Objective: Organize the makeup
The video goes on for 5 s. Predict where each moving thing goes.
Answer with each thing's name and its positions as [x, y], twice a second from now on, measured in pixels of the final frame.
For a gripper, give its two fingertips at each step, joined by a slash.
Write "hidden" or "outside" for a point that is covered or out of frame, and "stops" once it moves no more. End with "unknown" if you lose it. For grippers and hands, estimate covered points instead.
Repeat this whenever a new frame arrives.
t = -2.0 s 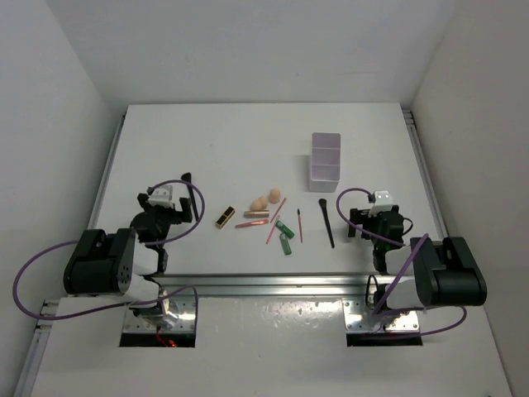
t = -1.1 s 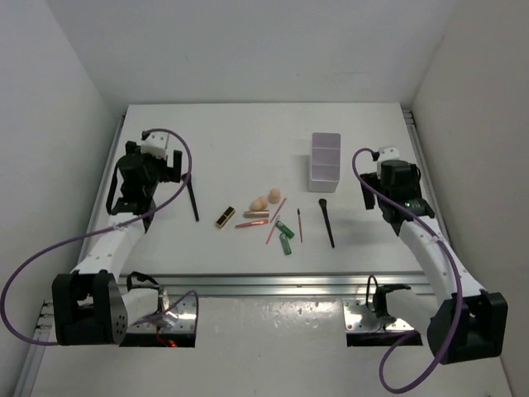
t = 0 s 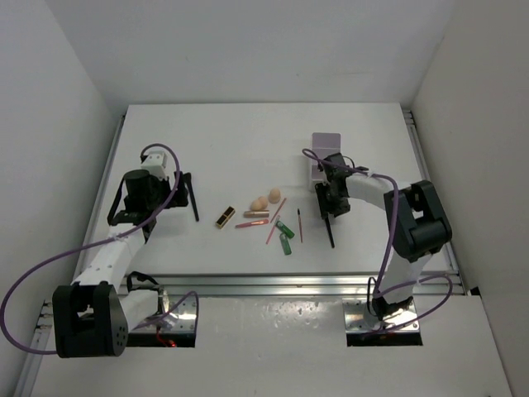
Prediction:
black makeup brush: [326, 221] [327, 221] [317, 168] [325, 124] [328, 130] hidden hidden hidden hidden hidden [335, 147]
black makeup brush: [192, 195] [192, 195] [192, 195] [192, 195] [192, 195] [192, 195] [191, 196] [193, 191] [217, 138] [236, 132] [243, 137]
robot's left gripper: [159, 191]/[187, 191] [159, 193]/[186, 192] [160, 193]/[187, 193] [161, 195]/[188, 195] [163, 195]/[189, 195] [170, 189]/[192, 188] [184, 194]/[198, 195] [193, 193]/[194, 193] [225, 132]/[226, 133] [241, 131]/[242, 132] [247, 138]/[247, 139]
robot's right gripper: [323, 217]/[334, 215] [324, 214]/[326, 214] [312, 143]/[313, 142] [328, 109]/[329, 109] [329, 121]/[331, 121] [321, 133]/[340, 132] [331, 131]/[354, 131] [324, 140]/[349, 135] [281, 132]/[293, 125] [249, 126]/[260, 122] [244, 128]/[249, 127]

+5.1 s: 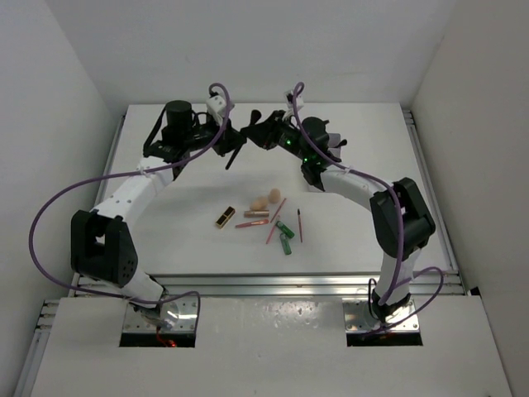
black makeup brush: [244, 138] [271, 135] [335, 114] [334, 127] [334, 135] [335, 139] [336, 140] [336, 140] [336, 140] hidden hidden
round beige makeup sponge: [274, 195] [274, 195] [274, 195] [274, 195] [274, 195] [274, 195] [275, 195] [276, 194] [280, 178] hidden [323, 158]
robot's left gripper: [246, 138]/[247, 139] [232, 132]/[250, 149] [216, 148]/[235, 164] [212, 150]/[232, 167] [210, 162]/[230, 178] [207, 178]/[225, 196] [204, 183]/[223, 201] [204, 184]/[222, 202] [204, 186]/[222, 204] stops
robot's right gripper: [243, 128]/[245, 128] [271, 126]/[274, 126] [338, 105]/[341, 105] [335, 123]/[339, 123] [321, 129]/[344, 129] [272, 165]/[287, 155] [271, 194]/[283, 186] [275, 192]/[276, 192] [293, 154]/[294, 154] [323, 150]/[324, 150] [320, 158]/[321, 158]

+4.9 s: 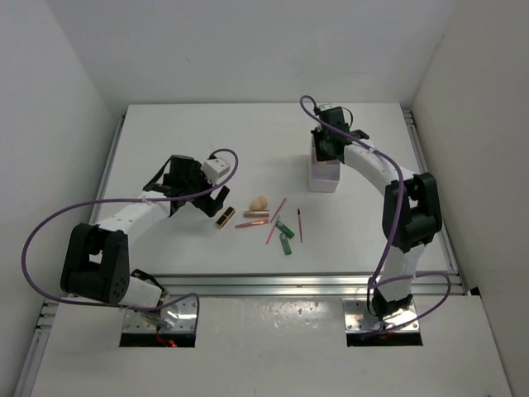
teardrop beige makeup sponge: [259, 203] [259, 203] [259, 203] [259, 203] [259, 203] [259, 203] [266, 186] [294, 159] [320, 158] stops
robot's left gripper: [204, 189]/[223, 206] [205, 188]/[223, 206] [205, 189]/[223, 206] [205, 189]/[223, 206] [203, 191]/[221, 208] [203, 193]/[221, 211] [202, 193]/[221, 211] [203, 195]/[221, 213] [204, 195]/[222, 213] [204, 198]/[221, 216] [216, 201]/[230, 222]
robot's right gripper: [321, 156]/[322, 155] [319, 161]/[321, 161] [312, 160]/[331, 158] [269, 173]/[285, 161] [256, 193]/[268, 186] [259, 207]/[266, 204] [263, 201]/[265, 200] [322, 137]/[324, 137] [330, 160]/[333, 160] [318, 162]/[336, 161] [318, 160]/[343, 157]

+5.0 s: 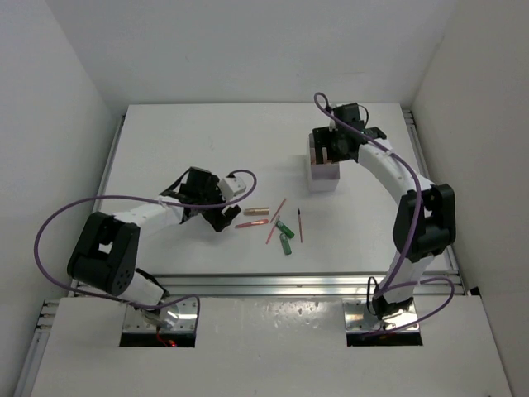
black and gold lipstick: [225, 218] [225, 215] [227, 202] [236, 164] [248, 172] [250, 177] [252, 178] [302, 163] [327, 161] [333, 166] [332, 171]
robot's left gripper: [217, 202]/[231, 223] [220, 206]/[228, 217] [220, 209]/[223, 213] [237, 164]/[239, 169] [248, 172]/[249, 177] [252, 178]/[252, 184] [249, 169]/[253, 195] [228, 157]/[243, 179] [225, 161]/[241, 182] stops
robot's right gripper: [319, 159]/[343, 156] [321, 170]/[345, 165] [314, 171]/[336, 162] [272, 168]/[280, 153] [255, 177]/[261, 159] [253, 181]/[256, 170] [253, 179]/[255, 173] [302, 160]/[308, 156] [331, 160]/[338, 158] [333, 161]/[339, 160] [332, 170]/[339, 169]

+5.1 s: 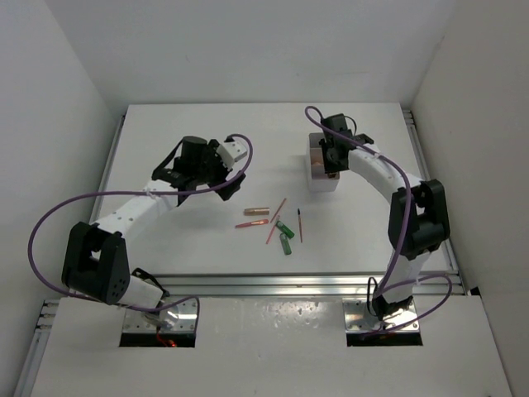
rose gold lipstick tube: [256, 211] [256, 211] [256, 211] [256, 211] [257, 210] [259, 208] [258, 201] hidden [323, 162] [317, 170] [316, 173]
robot's left gripper: [224, 166]/[240, 187] [223, 169]/[239, 190] [222, 170]/[239, 191] [201, 166]/[223, 182] [172, 181]/[198, 190] [173, 182]/[199, 190] [176, 183]/[201, 192] [178, 181]/[203, 190] [180, 183]/[204, 191] stops
robot's right gripper: [331, 169]/[337, 168] [328, 176]/[335, 175] [321, 166]/[341, 162] [260, 188]/[266, 177] [246, 215]/[250, 204] [251, 209]/[254, 202] [250, 197]/[253, 192] [307, 150]/[312, 149] [322, 151]/[327, 151] [316, 160]/[321, 159] [315, 164]/[325, 163]

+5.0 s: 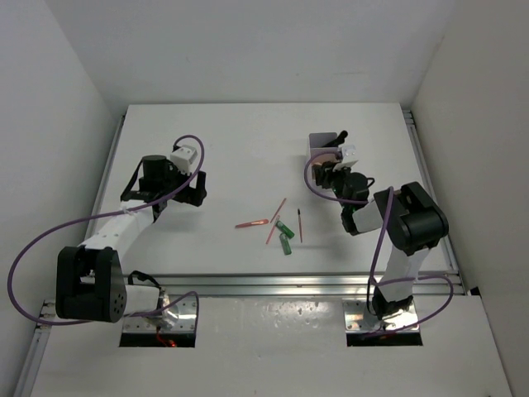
small green tube: [284, 229] [284, 229] [284, 229] [285, 229] [288, 228] [294, 195] [308, 166] [319, 162] [319, 170] [317, 173] hidden
robot's left gripper: [182, 184]/[206, 193] [184, 184]/[207, 193] [184, 193]/[207, 204] [183, 198]/[206, 210] stops
robot's right gripper: [315, 165]/[325, 163] [314, 152]/[330, 147] [275, 200]/[282, 191] [279, 227]/[286, 219] [282, 227]/[286, 223] [283, 211]/[286, 208] [311, 165]/[315, 164] [317, 147]/[321, 146] [317, 164]/[321, 164] [315, 169]/[320, 168] [309, 161]/[326, 155]

